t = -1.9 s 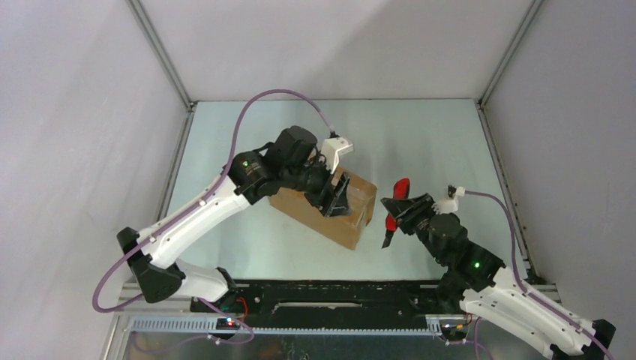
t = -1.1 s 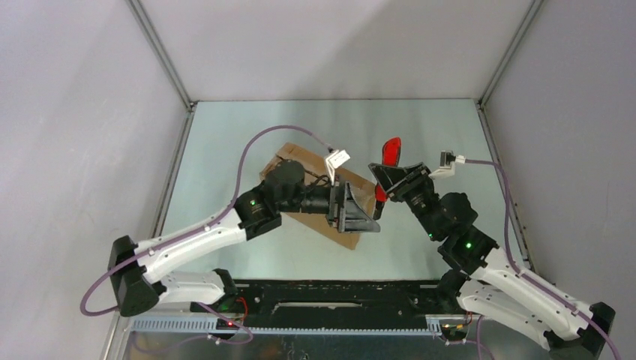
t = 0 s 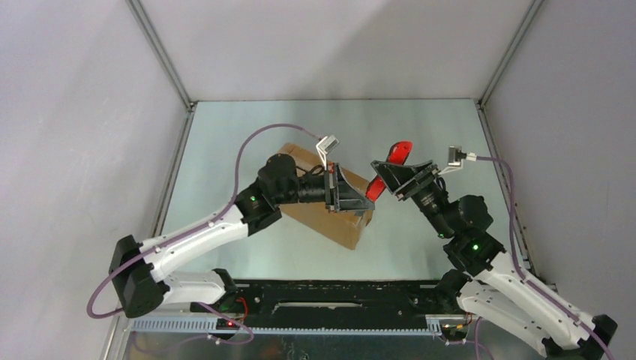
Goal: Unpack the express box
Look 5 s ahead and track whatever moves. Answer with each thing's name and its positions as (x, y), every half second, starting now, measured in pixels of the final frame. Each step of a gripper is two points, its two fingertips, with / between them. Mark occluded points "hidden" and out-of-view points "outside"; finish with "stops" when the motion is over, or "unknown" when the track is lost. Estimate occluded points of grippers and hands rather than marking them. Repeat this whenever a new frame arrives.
red and black utility knife: (387, 175) (382, 198) (387, 204) (410, 212) (409, 212) (401, 203) (396, 196) (399, 194) (394, 202) (392, 203) (389, 201)
robot's left gripper: (374, 205)/(374, 205) (363, 226)/(363, 226) (361, 229)/(363, 231) (346, 179)/(363, 199) (339, 185)/(357, 204) (340, 188)/(355, 209) (343, 193)/(356, 211) (342, 190)/(356, 201) (309, 166)/(334, 175) (271, 175)/(302, 185) (276, 166)/(307, 174)
robot's right gripper: (374, 161)/(377, 162) (365, 192)/(367, 191) (364, 200)/(365, 199) (400, 204)/(401, 205) (399, 204)/(400, 206) (390, 193)/(391, 196) (384, 184)/(384, 187) (384, 181)/(384, 184) (383, 192)/(383, 195) (382, 191)/(381, 194) (380, 188)/(378, 191)

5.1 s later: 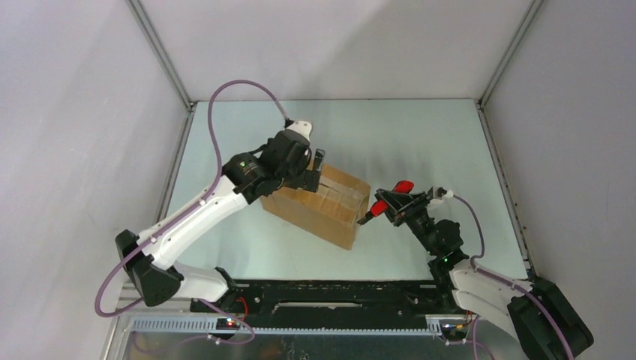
robot's left gripper: (284, 170)/(315, 178) (291, 176)/(321, 182) (295, 175)/(323, 181) (297, 175)/(323, 180) stops

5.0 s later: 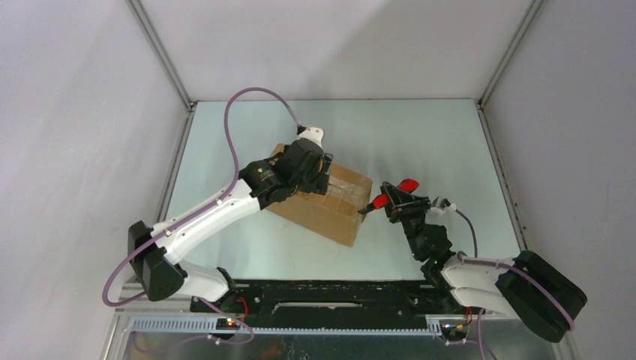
brown cardboard box: (315, 194) (315, 195) (316, 195) (317, 196) (319, 197) (321, 197) (323, 198) (323, 199) stops
red and black utility knife: (391, 196) (392, 195) (394, 193) (395, 192) (396, 191) (396, 190) (396, 189) (405, 184) (407, 181) (401, 178) (391, 173)
robot's left gripper: (302, 176)/(326, 182) (305, 179)/(326, 186) (309, 182)/(328, 189) (312, 183)/(331, 191) (316, 184)/(335, 193) (318, 188)/(335, 196) (322, 188)/(339, 196) (322, 188)/(339, 196) (324, 183)/(350, 199) (360, 205)/(374, 221) (383, 205)/(386, 201)
robot's right gripper: (385, 181)/(383, 184) (389, 178)/(387, 180) (388, 180)/(386, 182) (389, 179)/(387, 182) (391, 172)/(389, 175) (385, 179)/(383, 181) (390, 173)/(388, 175) (403, 165)/(401, 167) (415, 174)/(413, 176) (393, 156)/(392, 158) (370, 161)/(371, 161)

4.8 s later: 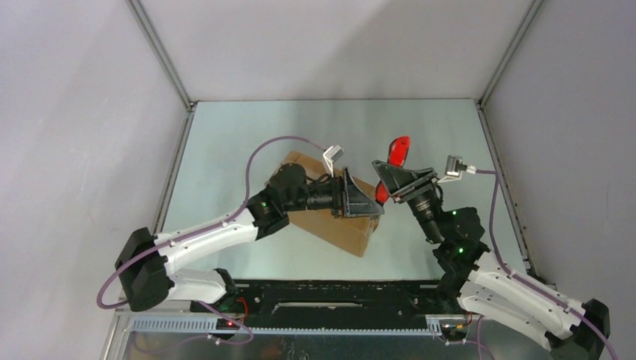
red and black utility knife: (391, 175) (393, 169) (376, 190) (356, 174) (366, 173) (376, 182) (378, 185) (378, 185) (378, 186) (383, 191) (397, 205)
robot's left gripper: (375, 212)/(384, 210) (387, 199)/(387, 198) (370, 216)/(370, 216) (333, 192)/(333, 192) (347, 178)/(347, 178) (361, 183)/(361, 183) (362, 184)/(362, 184) (358, 183)/(358, 183) (358, 184)/(358, 184) (352, 181)/(358, 202) (346, 176)/(354, 213)
robot's right gripper: (375, 160)/(376, 160) (377, 155)/(377, 155) (400, 182)/(407, 180) (408, 194)/(414, 200) (390, 188)/(396, 198) (380, 174)/(387, 184) (375, 176)/(381, 182) (371, 175)/(376, 179) (369, 179)/(373, 182) (388, 181)/(391, 184) (415, 197)/(416, 199)

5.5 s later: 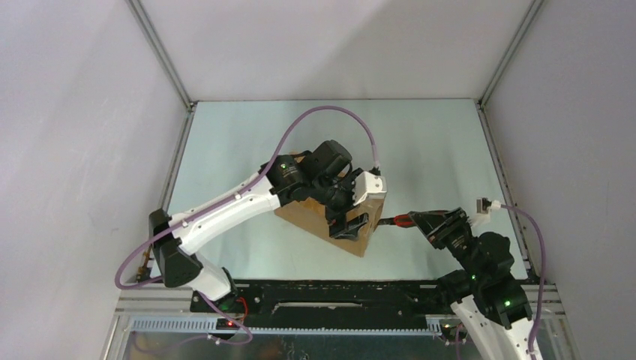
robot's left gripper: (355, 207)/(357, 238) (360, 199)/(363, 229) (364, 201)/(364, 231) (361, 211)/(362, 225) (361, 220)/(361, 221) (343, 200)/(352, 228) (280, 169)/(307, 185) (264, 183)/(290, 182) (269, 189)/(290, 181) (267, 194)/(285, 183) (267, 193)/(284, 182)

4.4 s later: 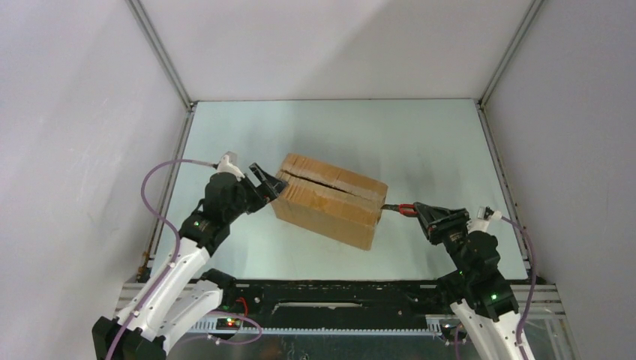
red and black utility knife: (416, 211) (414, 208) (411, 204) (410, 206) (410, 205) (416, 203) (415, 194) (402, 193) (406, 185) (399, 185) (393, 182)
robot's left gripper: (267, 195)/(285, 183) (267, 193)/(284, 182) (270, 187)/(286, 178) (280, 176)/(290, 170) (275, 191)/(285, 186) (253, 185)/(279, 185) (340, 190)/(356, 208) (371, 208)/(379, 221) (375, 211)/(381, 219) (365, 204)/(365, 209) (378, 218)/(383, 220)
robot's right gripper: (416, 203)/(416, 207) (414, 200)/(414, 203) (409, 196)/(408, 200) (383, 209)/(383, 212) (406, 193)/(406, 196) (410, 195)/(410, 198) (401, 183)/(401, 185) (386, 179)/(386, 180) (391, 170)/(391, 171) (387, 172)/(388, 173) (377, 172)/(379, 173)

